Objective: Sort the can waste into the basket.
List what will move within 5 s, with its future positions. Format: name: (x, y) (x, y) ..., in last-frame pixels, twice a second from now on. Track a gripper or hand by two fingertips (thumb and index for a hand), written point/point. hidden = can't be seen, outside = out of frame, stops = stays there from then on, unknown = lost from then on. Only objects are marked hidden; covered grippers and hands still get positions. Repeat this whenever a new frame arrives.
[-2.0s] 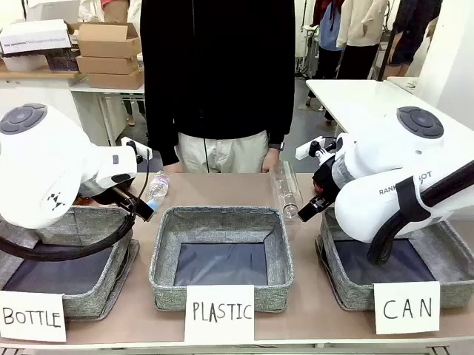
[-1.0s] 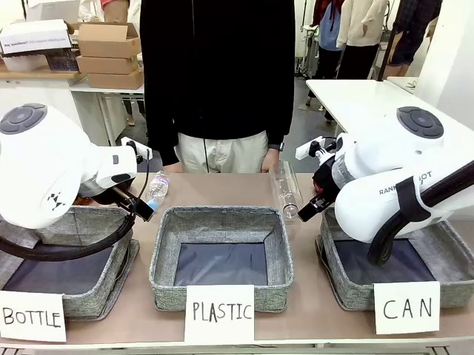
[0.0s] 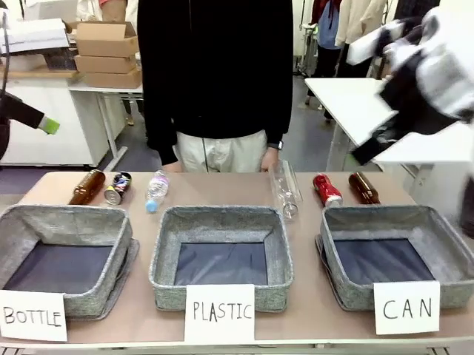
small plastic water bottle with blue cap: (157, 192) (157, 192) (157, 192) (157, 191) (199, 72) (215, 78) (212, 251) (215, 257) stops
hand on the left: (181, 178)/(176, 187) (182, 178)/(176, 187) (197, 155)/(193, 163) (173, 183)/(147, 188) (212, 80)/(191, 73) (228, 84)/(207, 78) (221, 215)/(197, 234) (196, 162)/(187, 179) (160, 177)/(153, 186) (165, 179)/(158, 187) (168, 178)/(161, 187)
hand on the right: (263, 171)/(267, 179) (263, 172)/(267, 180) (264, 172)/(268, 180) (264, 172)/(268, 180) (264, 172)/(268, 180) (265, 171)/(270, 180) (268, 167)/(273, 176) (263, 169)/(268, 177) (250, 169)/(256, 177) stops
robot's left gripper: (57, 129)/(27, 112) (71, 138)/(45, 126) (5, 122)/(10, 148) outside/(9, 143) outside/(6, 143) stops
robot's right gripper: (388, 132)/(353, 158) (370, 139)/(338, 160) (446, 97)/(442, 72) (450, 104)/(462, 63) (455, 102)/(467, 61) (445, 121)/(441, 87) (393, 137)/(357, 134) (394, 135)/(358, 132) (356, 169)/(327, 172) (349, 187)/(321, 190) (337, 192)/(312, 196)

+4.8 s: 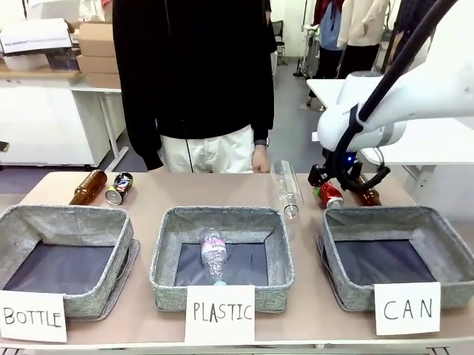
crushed red can: (327, 191) (327, 191) (328, 191) (328, 191) (334, 189) (363, 190) (393, 221) (399, 227) (388, 258) (386, 266) (386, 266)
brown glass bottle: (87, 189) (87, 189) (87, 189) (85, 185) (101, 141) (192, 34) (160, 51) (77, 212) (67, 264) (71, 267) (71, 267)
hand on the left: (165, 179)/(159, 187) (172, 177)/(166, 186) (141, 164)/(131, 170) (113, 157)/(95, 158) (120, 145)/(93, 140) (206, 47)/(187, 40) (182, 61)/(155, 58) (99, 200)/(64, 208) (81, 251)/(41, 263) (136, 120)/(127, 129) (167, 175)/(161, 184)
robot's right gripper: (343, 189)/(316, 193) (334, 195)/(313, 198) (325, 199)/(322, 199) (331, 198)/(318, 200) (334, 193)/(321, 195) (369, 191)/(354, 194) (399, 228)/(389, 234) (400, 232)/(392, 238) (402, 229)/(391, 239) (402, 223)/(388, 234) (386, 193)/(378, 182)

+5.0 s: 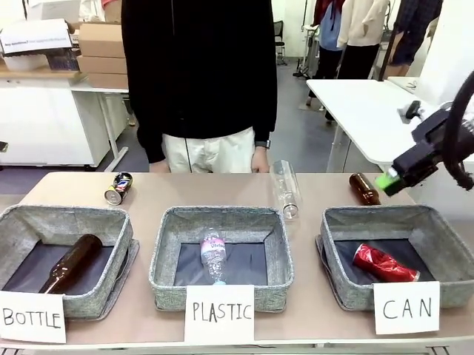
small plastic water bottle with blue cap: (213, 257) (213, 257) (213, 257) (213, 257) (213, 257) (213, 257) (213, 257) (213, 257) (209, 257) (189, 256) (183, 255)
large clear plastic bottle: (286, 189) (286, 189) (286, 189) (286, 189) (281, 182) (257, 143) (234, 78) (222, 103) (227, 236) (227, 258) (226, 257)
hand on the left: (167, 175)/(161, 184) (164, 179)/(159, 187) (175, 178)/(168, 187) (183, 177)/(177, 186) (182, 177)/(176, 186) (181, 177)/(176, 186) (183, 177)/(177, 186) (181, 176)/(175, 185) (175, 174)/(169, 183) stops
hand on the right: (253, 171)/(258, 178) (252, 171)/(256, 179) (256, 171)/(261, 179) (259, 168)/(262, 177) (274, 143)/(289, 158) (245, 136)/(273, 155) (237, 76)/(233, 83) (228, 96)/(221, 105) (220, 212)/(248, 238) (230, 207)/(255, 228) (255, 145)/(253, 151)
robot's left gripper: outside/(5, 144) outside/(5, 145) outside/(5, 144) outside/(5, 144) outside/(9, 145) (104, 140)/(90, 151) (117, 148)/(100, 157) (122, 160)/(100, 161) (136, 190)/(112, 187) (135, 199)/(121, 198) (133, 198)/(120, 197)
robot's right gripper: (386, 193)/(378, 182) (391, 145)/(415, 122) (390, 156)/(408, 136) stops

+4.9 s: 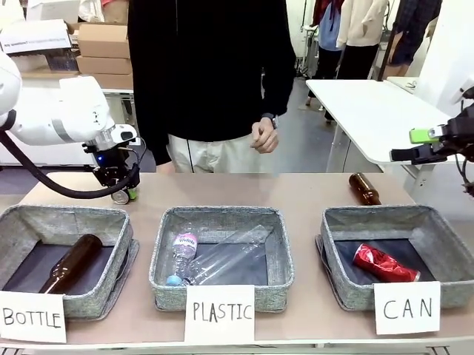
crushed black and yellow can: (122, 189) (122, 189) (107, 142) (113, 113) (135, 105) (158, 97) (181, 89) (342, 157) (417, 179) (412, 218) (400, 261)
brown glass bottle: (365, 190) (365, 190) (365, 190) (357, 184) (343, 173) (329, 162) (315, 152) (242, 72) (213, 39) (213, 37) (210, 46)
hand on the left: (174, 175)/(168, 184) (168, 177)/(161, 186) (165, 178)/(158, 187) (167, 177)/(161, 186) (172, 176)/(166, 185) (177, 175)/(171, 183) (181, 173)/(176, 182) (195, 158)/(188, 164) (206, 99)/(190, 100) (213, 55)/(205, 51) (215, 50)/(204, 42)
hand on the right: (255, 141)/(252, 146) (255, 165)/(259, 168) (253, 171)/(258, 176) (261, 168)/(268, 174) (275, 161)/(287, 166) (290, 155)/(306, 158) (304, 149)/(325, 151) (247, 72)/(243, 68) (224, 39)/(211, 33) (223, 38)/(213, 31) (238, 83)/(230, 87)
robot's left gripper: (128, 198)/(125, 198) (132, 198)/(121, 197) (125, 163)/(114, 163) (109, 132)/(102, 133) (109, 132)/(102, 133) (93, 120)/(91, 123) (180, 109)/(182, 109) (376, 189)/(381, 173) (384, 203)/(390, 187) (385, 233)/(392, 218) (397, 261)/(410, 233)
robot's right gripper: (391, 156)/(409, 136) (391, 156)/(409, 136) (391, 156)/(409, 136) (391, 156)/(409, 136) (391, 156)/(409, 136) (391, 156)/(409, 136) (413, 160)/(431, 140) outside (462, 168)/outside stops

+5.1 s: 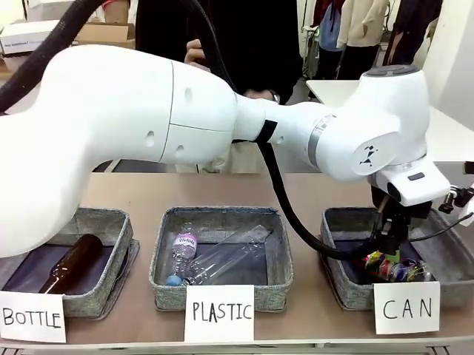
crushed black and yellow can: (398, 269) (392, 273) (386, 276) stops
brown glass bottle: (209, 48) (204, 45) (200, 43) (199, 41) (199, 39) (160, 81) (111, 134) (63, 188) (51, 219) (49, 245) (47, 266)
hand on the left: (215, 50)/(203, 41) (212, 52)/(198, 43) (210, 53)/(194, 44) (211, 54)/(196, 45) (212, 54)/(197, 46) (176, 89)/(156, 84) (132, 133)/(104, 131) (87, 177)/(53, 178) (108, 181)/(81, 184) (146, 176)/(130, 179) (174, 173)/(167, 178)
hand on the right: (241, 95)/(235, 101) (251, 133)/(250, 141) (261, 172)/(266, 180) (261, 173)/(266, 181) (261, 174)/(266, 182) (262, 174)/(266, 182) (262, 173)/(267, 181) (262, 172)/(267, 180) (259, 172)/(264, 179) (256, 171)/(260, 178) (253, 171)/(258, 177)
robot's left gripper: (398, 259)/(407, 240) (391, 257)/(406, 228) (382, 250)/(395, 222) (261, 156)/(266, 143) (152, 129)/(149, 136) (86, 125)/(82, 155) (99, 128)/(94, 155) stops
robot's right gripper: (464, 168)/outside (464, 168)/outside (464, 168)/outside (427, 170)/(441, 152) (368, 145)/(372, 125) (373, 121)/(371, 97) stops

